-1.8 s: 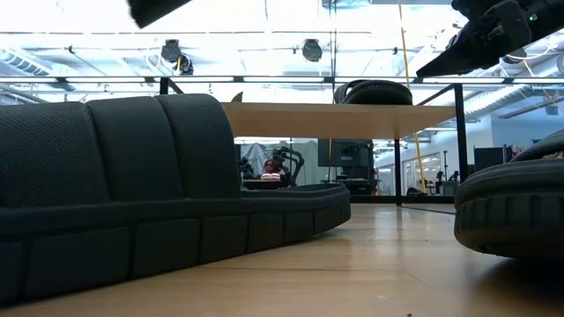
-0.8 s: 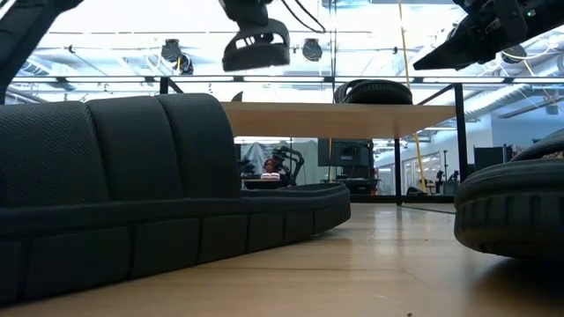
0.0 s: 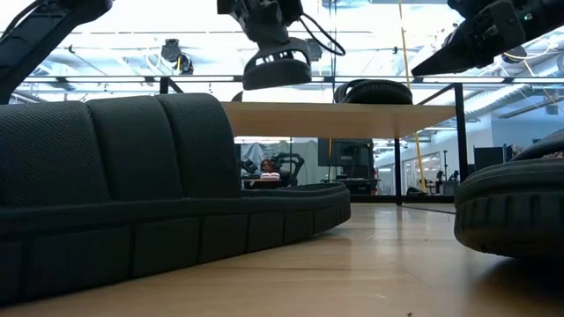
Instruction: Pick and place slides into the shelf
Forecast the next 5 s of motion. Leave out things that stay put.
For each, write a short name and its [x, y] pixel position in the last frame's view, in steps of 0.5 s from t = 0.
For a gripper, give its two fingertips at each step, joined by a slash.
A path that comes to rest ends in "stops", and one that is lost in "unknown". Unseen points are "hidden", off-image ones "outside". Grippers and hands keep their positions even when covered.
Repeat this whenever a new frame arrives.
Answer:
black slide sandal: [277, 68] [277, 77] [278, 85] [279, 89] [279, 89] [279, 89] [279, 89] [281, 89] [289, 90] stops
robot's left gripper: [287, 46]/[287, 46] [292, 66]/[292, 66] [292, 89]/[291, 86] [291, 102]/[287, 90] [287, 79]/[278, 64] [262, 41]/[258, 34] [235, 79]/[235, 79] [244, 97]/[244, 97] [246, 97]/[246, 97] outside outside
robot's right gripper: [413, 73]/[413, 73] [413, 73]/[413, 73] [413, 73]/[413, 73] [414, 74]/[414, 74] [414, 84]/[414, 84] [411, 74]/[411, 74] [428, 38]/[428, 38] [427, 35]/[427, 35] [428, 36]/[428, 36] [430, 45]/[430, 45] [445, 15]/[445, 15]

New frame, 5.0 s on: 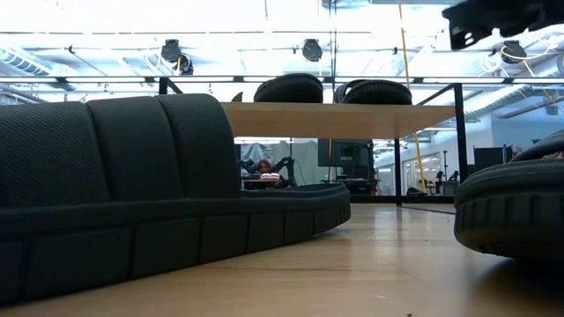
black slide sandal: [523, 200] [523, 200] [523, 200] [523, 200] [523, 200] [523, 200] [523, 200] [523, 200] [528, 196] [532, 185] [523, 169]
robot's left gripper: outside [179, 16]/[179, 16] [172, 49]/[172, 49] [178, 51]/[178, 51] [179, 34]/[179, 33] [178, 49]/[177, 48] [176, 62]/[175, 61] [176, 61]/[175, 61] [176, 61]/[174, 59] stops
robot's right gripper: [445, 15]/[445, 15] [461, 10]/[461, 10] [460, 19]/[460, 19] [460, 15]/[460, 15] outside outside outside outside outside outside outside

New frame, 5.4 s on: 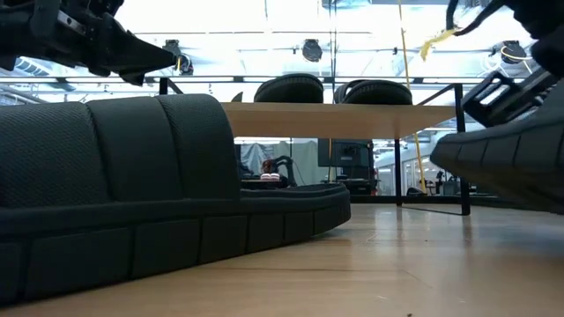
black slide sandal: [516, 157] [509, 171] [501, 184] [495, 195] stops
robot's left gripper: [177, 59]/[175, 57] [175, 67]/[173, 66] [175, 69]/[173, 68] [174, 73]/[171, 72] [173, 76]/[171, 75] [173, 75]/[171, 74] [166, 86]/[163, 84] [160, 89]/[157, 88] [163, 80]/[160, 80] [169, 64]/[166, 63] [196, 48]/[196, 48]
robot's right gripper: outside outside [544, 120]/[493, 144] [560, 28]/[479, 73] outside outside outside outside outside outside outside

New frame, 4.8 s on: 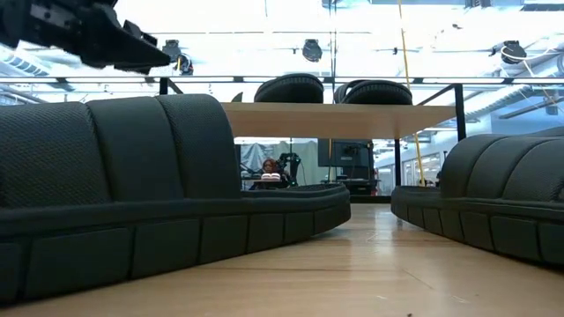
black slide sandal: [495, 195] [495, 195] [495, 195] [495, 195] [495, 195] [494, 196] [490, 197] [497, 195] [486, 158] [469, 150] [430, 171]
robot's left gripper: [171, 59]/[169, 58] [256, 37]/[256, 37] [381, 38]/[381, 38] [538, 33]/[543, 33] outside [562, 65]/outside [501, 121]/outside [495, 178]/[536, 226] [477, 127]/[478, 128] [443, 133]/[443, 133] [413, 157]/[414, 157]

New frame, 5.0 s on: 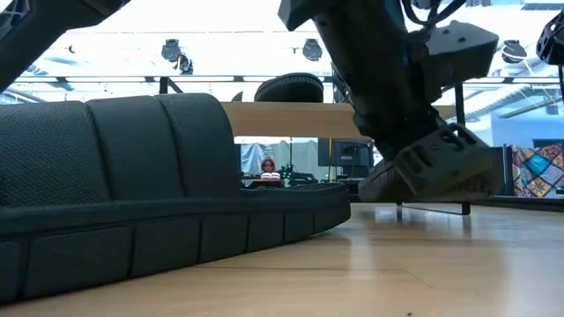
black slide sandal: [430, 171] [428, 181] [432, 184] [439, 181] [427, 194] [427, 194] [427, 194] [422, 193] [415, 193] [408, 193] [407, 192]
robot's left gripper: [413, 157]/[414, 157] [404, 170]/[405, 171] [406, 183]/[429, 199] [410, 129]/[457, 142] [408, 160]/[449, 170] [410, 146]/[464, 164] [519, 127]/[561, 127] [478, 193]/[478, 194] [454, 196]/[454, 196] [433, 194]/[433, 194] [458, 172]/[458, 173]

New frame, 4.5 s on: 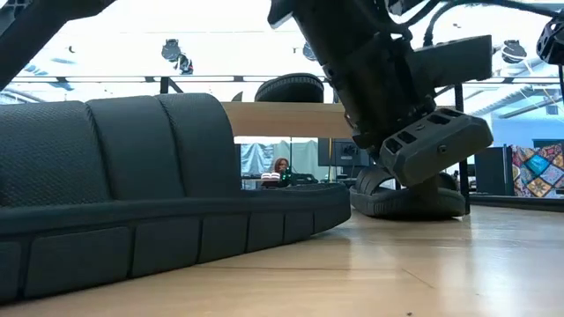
robot's left gripper: [433, 194]/[433, 194] [458, 172]/[458, 173] outside outside outside outside [144, 12]/[144, 12] [132, 56]/[132, 56] [132, 59]/[132, 59] [143, 67]/[143, 67] [143, 67]/[142, 66]

